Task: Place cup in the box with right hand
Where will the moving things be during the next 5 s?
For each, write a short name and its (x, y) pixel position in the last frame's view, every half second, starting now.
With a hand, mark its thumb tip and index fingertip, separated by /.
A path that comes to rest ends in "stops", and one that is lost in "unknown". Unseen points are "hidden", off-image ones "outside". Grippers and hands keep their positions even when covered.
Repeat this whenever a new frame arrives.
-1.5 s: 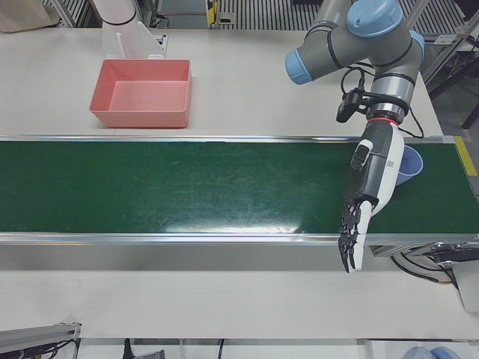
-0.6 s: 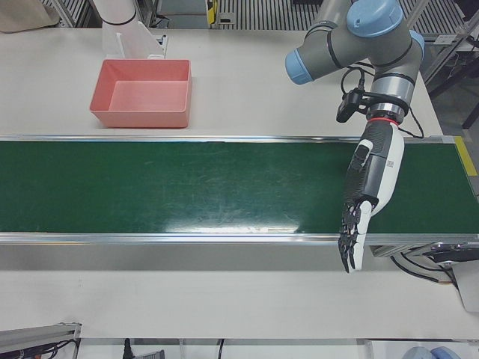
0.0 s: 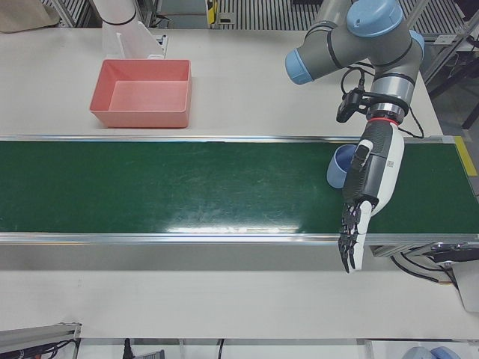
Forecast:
blue plastic cup: (347, 166) (331, 166) (314, 165) (298, 165) (281, 165) (265, 165) (248, 165) (230, 165) (212, 165) (195, 165) (178, 165)

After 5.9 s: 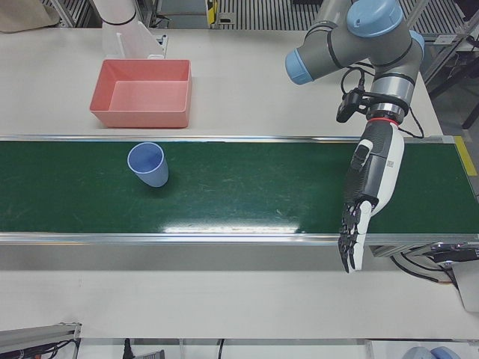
blue plastic cup: (148, 164) (131, 164) (114, 164) (96, 164) (78, 164) (61, 164) (43, 164) (28, 163) (12, 163) (2, 163) (0, 163)

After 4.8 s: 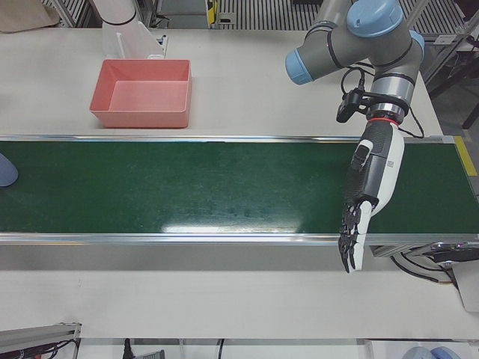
blue plastic cup: (0, 163) hidden hidden hidden hidden hidden hidden hidden hidden hidden (22, 55)

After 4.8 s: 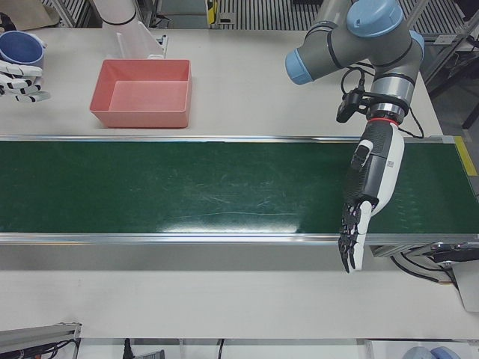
blue plastic cup: (22, 58) (22, 52) (24, 49) (37, 52) (49, 55) (60, 46) (100, 59) (151, 85) stops
left robot hand: (45, 46)/(42, 73) (37, 40)/(47, 65) (34, 37)/(53, 60) (42, 40)/(67, 63) (51, 43)/(80, 67) (60, 33)/(92, 57) (69, 22)/(102, 48) (76, 14)/(109, 43) outside outside outside

